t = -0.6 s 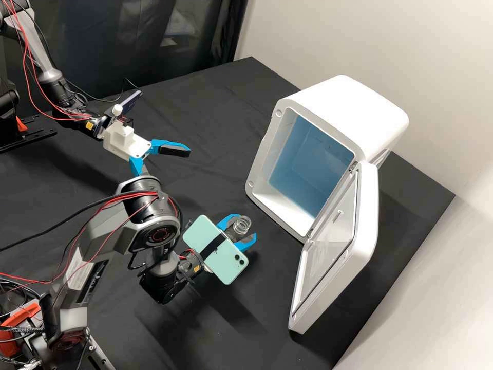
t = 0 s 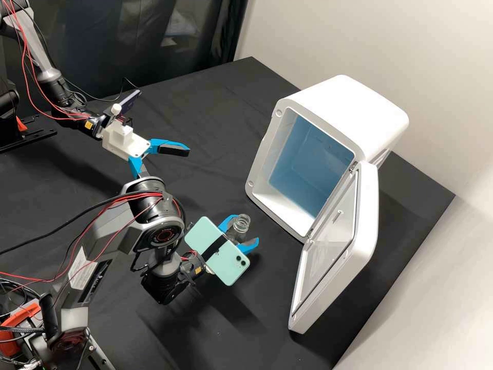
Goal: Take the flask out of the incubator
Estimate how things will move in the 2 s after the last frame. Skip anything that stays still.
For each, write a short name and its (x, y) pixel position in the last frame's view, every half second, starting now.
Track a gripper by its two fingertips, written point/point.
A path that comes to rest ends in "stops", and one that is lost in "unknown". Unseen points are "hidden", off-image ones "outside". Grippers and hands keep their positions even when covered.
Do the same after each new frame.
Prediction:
left gripper: (190, 152)/(149, 193) (189, 152)/(149, 193) (188, 147)/(151, 190) (187, 142)/(154, 186) (186, 139)/(156, 183)
right gripper: (238, 217)/(258, 240) (235, 219)/(260, 250) (224, 206)/(256, 244) (213, 194)/(252, 238) (204, 184)/(249, 234)

